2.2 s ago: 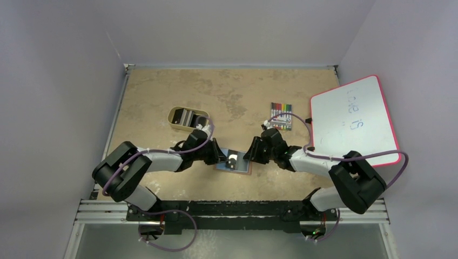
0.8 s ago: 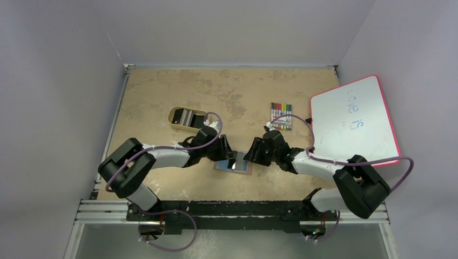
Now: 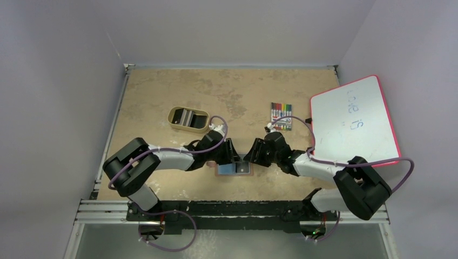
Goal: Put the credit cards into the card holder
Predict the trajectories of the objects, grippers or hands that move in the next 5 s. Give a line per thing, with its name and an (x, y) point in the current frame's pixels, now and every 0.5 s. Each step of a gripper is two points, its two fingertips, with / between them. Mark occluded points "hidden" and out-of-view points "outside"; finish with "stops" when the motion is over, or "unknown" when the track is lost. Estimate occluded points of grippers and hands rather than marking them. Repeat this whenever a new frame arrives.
robot's left gripper: (236, 160)/(241, 159) (219, 155)/(227, 154) (199, 162)/(209, 161) (204, 160)/(207, 159) (224, 152)/(225, 152) (237, 150)/(238, 150) (239, 151)/(243, 149) (235, 146)/(241, 144) (226, 146)/(229, 145) (227, 156)/(231, 155) (229, 157)/(231, 156)
robot's right gripper: (244, 159)/(251, 161) (244, 160)/(250, 161) (242, 161)/(249, 162) (240, 160)/(246, 161) (238, 161)/(244, 162) (235, 161)/(240, 161) (242, 157)/(247, 158) (245, 155)/(250, 156) (245, 153)/(250, 154) (241, 158)/(251, 160) (237, 159)/(249, 162)

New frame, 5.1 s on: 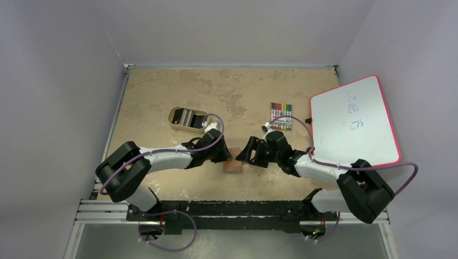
brown card holder: (233, 160) (233, 160) (233, 160) (235, 160) (236, 157) (243, 148) (247, 157) (234, 165) (229, 166) stops
robot's left gripper: (229, 157)/(231, 156) (229, 156)/(231, 155) (221, 153)/(224, 152) (227, 158)/(229, 157) (229, 157)/(231, 156) (222, 146)/(225, 145) (194, 133)/(198, 130) (189, 134)/(192, 131) (193, 144)/(196, 141) (196, 148)/(200, 146) (197, 148)/(200, 146)
robot's right gripper: (237, 158)/(248, 162) (236, 158)/(245, 161) (237, 159)/(246, 162) (234, 159)/(243, 163) (240, 159)/(240, 159) (246, 150)/(247, 150) (250, 155)/(250, 155) (227, 163)/(230, 162) (221, 161)/(226, 160) (216, 159)/(219, 158) (217, 159)/(219, 159)

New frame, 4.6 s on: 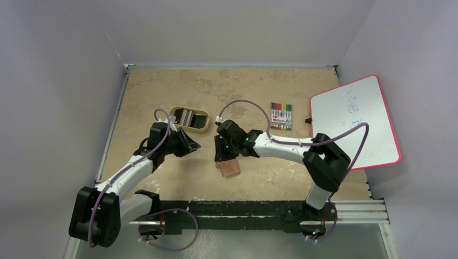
robot's left gripper: (197, 148)/(200, 146) (197, 148)/(200, 146) (197, 149)/(200, 146) (205, 156)/(205, 155) (212, 161)/(212, 161) (215, 160)/(215, 160) (215, 161)/(215, 161) (214, 160)/(216, 159) (218, 161)/(221, 160) (221, 160)/(224, 159) (221, 159)/(224, 157)
robot's right gripper: (216, 159)/(219, 159) (217, 159)/(219, 159) (216, 162)/(218, 162) (217, 162)/(218, 162) (216, 162)/(217, 162) (218, 163)/(218, 163) (218, 163)/(218, 163) (222, 161)/(222, 161) (228, 159)/(228, 159) (229, 156)/(229, 156) (233, 158)/(233, 158)

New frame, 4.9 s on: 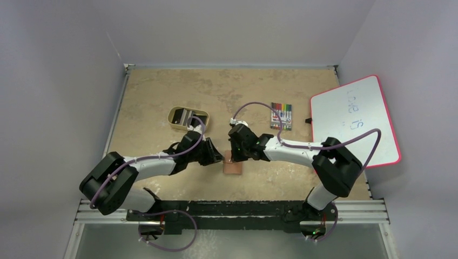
robot's left gripper: (221, 159)/(224, 158) (226, 159)/(228, 158) (230, 156)/(231, 156) (231, 158)/(232, 158) (232, 159)/(233, 159) (232, 159)/(233, 159) (234, 160)/(235, 160) (233, 162)/(234, 163) (233, 163)/(234, 164) (233, 164)/(234, 164) (236, 169)/(236, 169)
robot's right gripper: (233, 158)/(233, 158) (234, 158)/(234, 158) (234, 158)/(234, 158) (234, 159)/(234, 159) (235, 160)/(235, 160) (236, 160)/(236, 160) (250, 150)/(250, 150) (257, 145)/(257, 145) (265, 143)/(265, 143) (272, 131)/(272, 131) (284, 128)/(284, 128)

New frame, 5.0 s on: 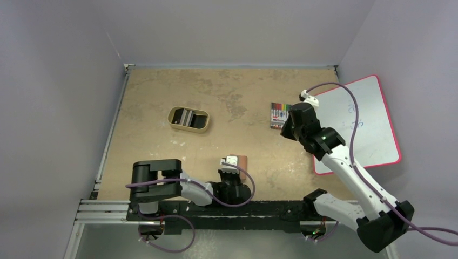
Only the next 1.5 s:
brown card holder: (238, 167) (240, 178) stops
robot's left gripper: (235, 169)/(236, 169) (235, 154)/(241, 155) (209, 144)/(225, 144) (191, 136)/(208, 134)
robot's right gripper: (284, 128)/(284, 128) (282, 130)/(284, 131) (269, 135)/(287, 137) (272, 129)/(290, 130)

